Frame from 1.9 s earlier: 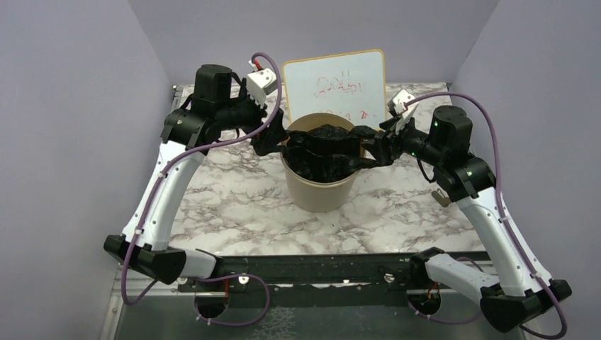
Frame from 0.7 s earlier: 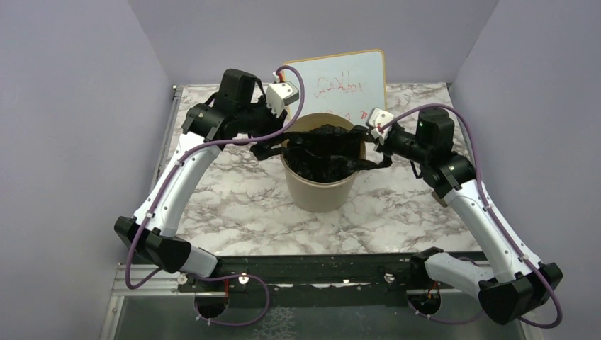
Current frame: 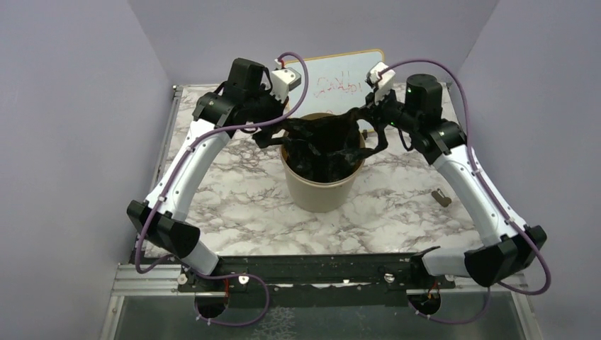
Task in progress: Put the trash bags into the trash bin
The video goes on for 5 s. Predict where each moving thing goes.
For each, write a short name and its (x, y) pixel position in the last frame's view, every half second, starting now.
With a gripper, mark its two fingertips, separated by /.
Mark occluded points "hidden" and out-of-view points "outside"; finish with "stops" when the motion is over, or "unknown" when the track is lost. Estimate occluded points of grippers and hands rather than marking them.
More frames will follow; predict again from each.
robot's left gripper: (281, 122)/(281, 122) (277, 113)/(277, 113) (280, 126)/(280, 126) (273, 142)/(273, 142) (257, 123)/(275, 129) (226, 119)/(253, 119) (246, 138)/(265, 130) (256, 140)/(268, 127) (261, 140)/(269, 124) (257, 143)/(271, 133) (267, 126)/(280, 135)
robot's right gripper: (359, 110)/(359, 110) (358, 116)/(358, 116) (358, 125)/(358, 125) (359, 136)/(361, 135) (363, 126)/(381, 120) (374, 126)/(401, 127) (366, 140)/(380, 150) (358, 142)/(367, 151) (359, 138)/(365, 150) (359, 140)/(367, 148) (354, 145)/(368, 136)

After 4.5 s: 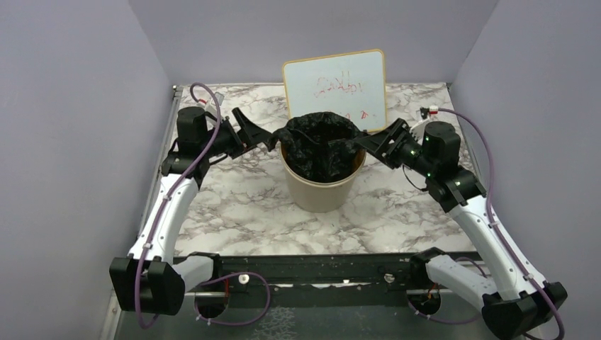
robot's left gripper: (257, 143)/(271, 134) (267, 126)/(281, 135) (285, 134)/(294, 145) (284, 139)/(286, 142) (280, 151)/(280, 151) (274, 157)/(283, 167) (262, 136)/(282, 140) (273, 122)/(288, 141) (270, 122)/(277, 146) (276, 128)/(279, 140) (281, 136)/(281, 137)
robot's right gripper: (359, 140)/(368, 148) (354, 145)/(368, 136) (344, 149)/(353, 134) (348, 146)/(350, 142) (362, 152)/(362, 152) (360, 174)/(360, 174) (356, 189)/(356, 189) (357, 179)/(357, 179) (358, 174)/(358, 174) stops

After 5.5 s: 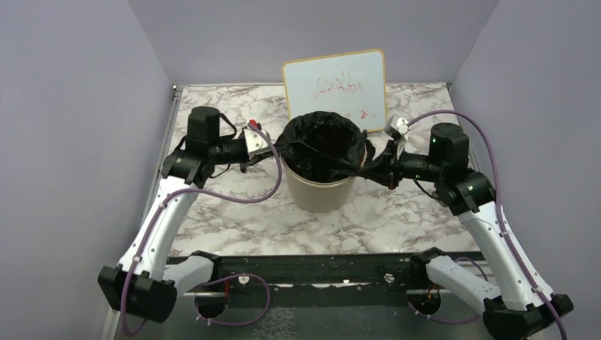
black trash bag: (323, 147) (321, 151) (320, 155) stops
robot's left gripper: (276, 153)/(276, 153) (274, 178)/(274, 178) (272, 167)/(272, 167) (272, 183)/(272, 183) (270, 187)/(270, 187) (269, 181)/(269, 181) (259, 169)/(269, 181) (235, 150)/(261, 161) (257, 171)/(272, 162) (261, 179)/(272, 167) (272, 176)/(278, 168)
robot's right gripper: (358, 171)/(358, 171) (361, 190)/(361, 190) (356, 188)/(356, 188) (353, 196)/(353, 196) (354, 198)/(354, 197) (354, 195)/(354, 195) (354, 199)/(358, 193) (370, 182)/(386, 172) (370, 179)/(380, 184) (366, 177)/(375, 185) (366, 179)/(372, 184)

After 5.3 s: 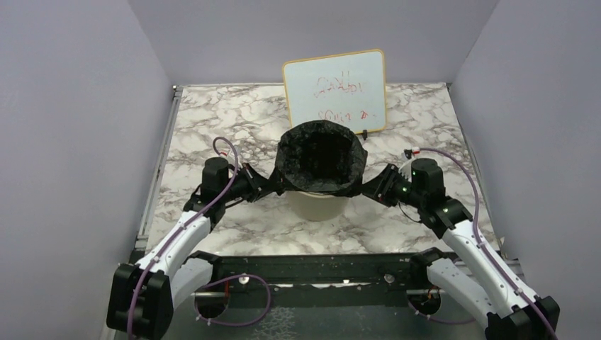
robot's right gripper: (359, 187)/(363, 191) (359, 191)/(363, 193) (369, 178)/(380, 181) (355, 194)/(363, 196) (359, 169)/(365, 173) (357, 169)/(359, 172) (354, 167)/(357, 170) (355, 168)/(358, 172) (356, 168)/(358, 170) (357, 169)/(358, 169) (356, 174)/(356, 174)

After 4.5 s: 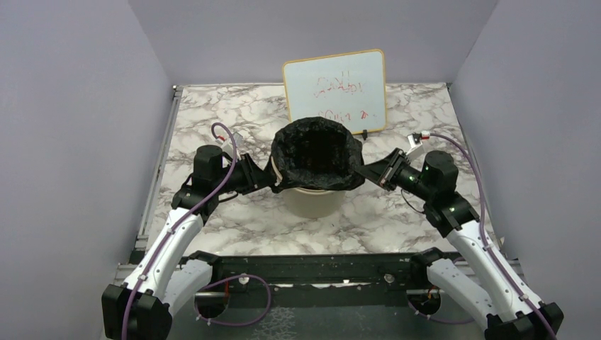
robot's left gripper: (273, 180)/(276, 179) (273, 180)/(276, 179) (270, 177)/(276, 175) (253, 160)/(264, 156) (271, 156)/(278, 151) (277, 162)/(284, 157) (282, 161)/(282, 161) (279, 174)/(279, 174) (279, 182)/(279, 182) (279, 186)/(279, 186) (275, 186)/(280, 185)
robot's right gripper: (357, 168)/(358, 169) (356, 173)/(356, 173) (357, 172)/(363, 176) (369, 166)/(377, 171) (366, 169)/(374, 175) (366, 169)/(374, 175) (365, 169)/(373, 175) (363, 171)/(370, 176) (353, 179)/(360, 183) (350, 189)/(356, 195) (348, 184)/(350, 187)

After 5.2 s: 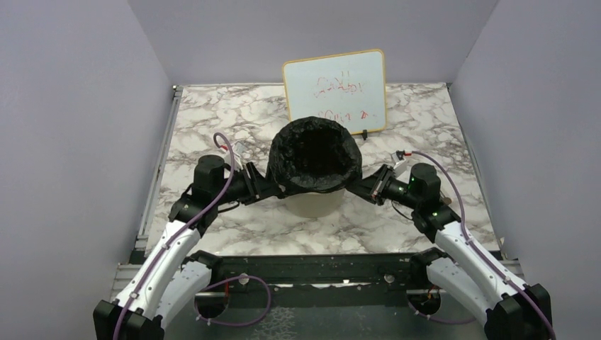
robot's left gripper: (275, 191)/(281, 189) (278, 189)/(283, 186) (277, 198)/(277, 198) (267, 196)/(276, 193) (256, 191)/(271, 185) (261, 188)/(275, 183) (266, 183)/(278, 178) (259, 181)/(272, 176) (252, 172)/(266, 165) (269, 172)/(270, 172) (278, 186)/(278, 186)
robot's right gripper: (348, 185)/(348, 186) (347, 186)/(347, 187) (346, 187)/(347, 188) (357, 174)/(363, 178) (363, 160)/(371, 165) (354, 156)/(362, 160) (351, 183)/(358, 187) (356, 164)/(364, 169) (350, 167)/(356, 171) (347, 169)/(353, 173) (349, 188)/(353, 192)

